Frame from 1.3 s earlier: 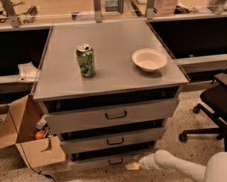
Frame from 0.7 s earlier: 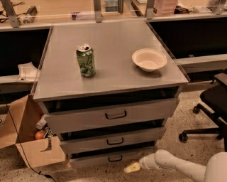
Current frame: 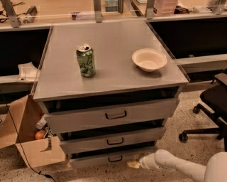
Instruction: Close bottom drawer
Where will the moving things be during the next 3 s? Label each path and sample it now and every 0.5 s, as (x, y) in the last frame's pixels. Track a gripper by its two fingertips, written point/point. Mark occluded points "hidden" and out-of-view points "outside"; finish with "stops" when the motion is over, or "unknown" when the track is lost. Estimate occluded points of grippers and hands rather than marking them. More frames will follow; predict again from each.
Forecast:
robot gripper with yellow fingers: (128, 164)/(134, 156) (130, 161)/(133, 158) (130, 160)/(133, 158) (130, 159)/(132, 157) (129, 159)/(132, 157) (128, 161)/(133, 156) (123, 168)/(136, 152)

